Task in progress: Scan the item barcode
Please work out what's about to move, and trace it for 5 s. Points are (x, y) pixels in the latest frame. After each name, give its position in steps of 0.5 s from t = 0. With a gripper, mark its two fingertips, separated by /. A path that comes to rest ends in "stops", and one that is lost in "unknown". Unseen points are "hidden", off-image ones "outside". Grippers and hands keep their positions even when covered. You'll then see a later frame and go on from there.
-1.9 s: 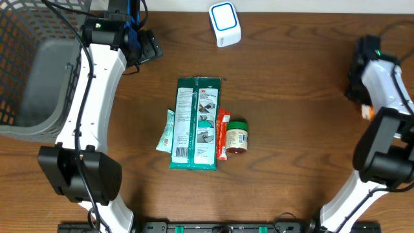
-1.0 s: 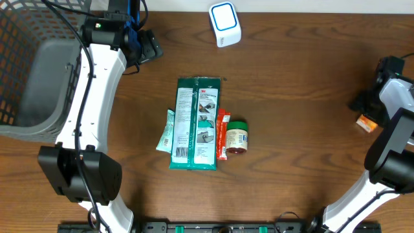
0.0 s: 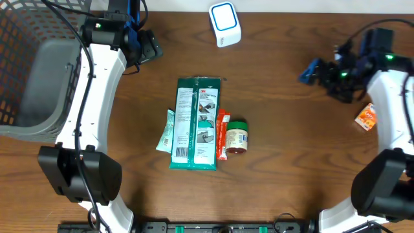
small jar with green lid: (237, 137) (237, 137) (237, 137) (237, 136) (240, 133) (243, 129) (249, 120) (256, 110) (270, 104) (285, 98) (293, 94)
robot's right gripper: (299, 78)/(323, 91) (239, 110)/(265, 114) (220, 124)/(248, 126) (221, 127)/(249, 131) (227, 130)/(245, 132) (233, 123)/(250, 125) (249, 114)/(266, 115) (256, 105)/(274, 109) (262, 96)/(278, 105) (283, 83)/(298, 94) (286, 82)/(301, 93)

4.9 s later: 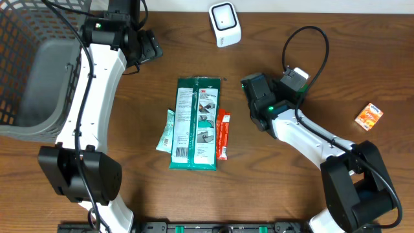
small jar with green lid: (294, 93) (289, 99) (283, 105) hidden (279, 112) stops
robot's right gripper: (287, 82)/(302, 93) (282, 87)/(297, 96) (276, 90)/(291, 99) (273, 93)/(298, 106) (265, 89)/(297, 96) (285, 101)/(317, 108) (272, 101)/(301, 106) (269, 104)/(298, 108) (265, 109)/(294, 112) (261, 112)/(289, 113) (262, 112)/(290, 113)

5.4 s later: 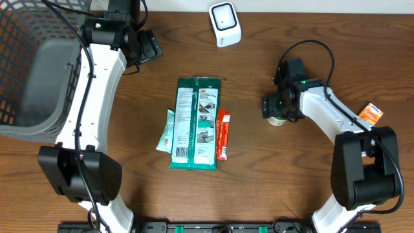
small jar with green lid: (279, 112) (279, 113) (280, 114) (276, 101) hidden hidden hidden (223, 12) (222, 11) (222, 13) (260, 35)
robot's right gripper: (265, 111)/(287, 112) (267, 113)/(286, 114) (268, 115)/(287, 115) (265, 102)/(284, 103) (248, 67)/(269, 65) (230, 22)/(251, 19) (217, 11)/(235, 9) outside outside outside (232, 8)/(253, 5)

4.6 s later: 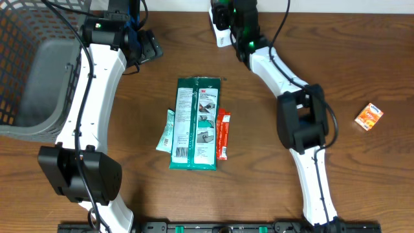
small jar with green lid: (223, 13) (274, 43) (307, 68) (329, 91) (351, 115) (353, 115) (353, 115) (353, 115) (353, 115) (355, 115) (357, 115)
robot's right gripper: outside (251, 22)/(273, 19) (293, 80)/(313, 82) (319, 100)/(337, 106) (341, 109)/(358, 119) (340, 110)/(362, 123) (349, 98)/(370, 111) (318, 91)/(329, 95) (326, 104)/(334, 106) (340, 113)/(345, 114) (339, 113)/(346, 115)

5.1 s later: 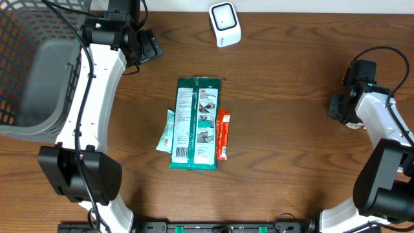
green 3M gloves package: (195, 124) (195, 124) (195, 124) (195, 124) (195, 124) (195, 124) (193, 125) (193, 118) (227, 113) (241, 119) (241, 120)
robot's right gripper: (338, 112)/(346, 114) (283, 87)/(300, 90) (219, 92)/(233, 88) (204, 100)/(221, 96) (200, 105)/(215, 102) (201, 104)/(209, 102) (197, 107)/(206, 104) (202, 96)/(202, 96) (250, 95)/(250, 95) (260, 103)/(265, 107) (268, 105)/(279, 112)

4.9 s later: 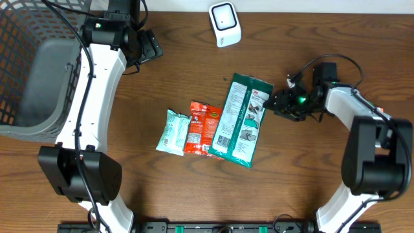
green 3M gloves package: (241, 120) (241, 120) (241, 120) (241, 120) (242, 120) (246, 121) (254, 124) stops
robot's left gripper: (122, 63)/(151, 50) (122, 75)/(154, 62) (189, 96)/(190, 96) (226, 111)/(228, 112) (215, 108)/(216, 108) (223, 120)/(225, 120) (234, 125)/(237, 125) (237, 125)/(240, 126) (236, 125)/(238, 125) (233, 122)/(236, 122) (230, 122)/(232, 123)
robot's right gripper: (265, 105)/(275, 111) (265, 107)/(286, 118) (263, 111)/(283, 122) (263, 112)/(283, 122) (258, 114)/(279, 122) (257, 114)/(278, 122) (258, 118)/(279, 124) (260, 119)/(280, 124) stops

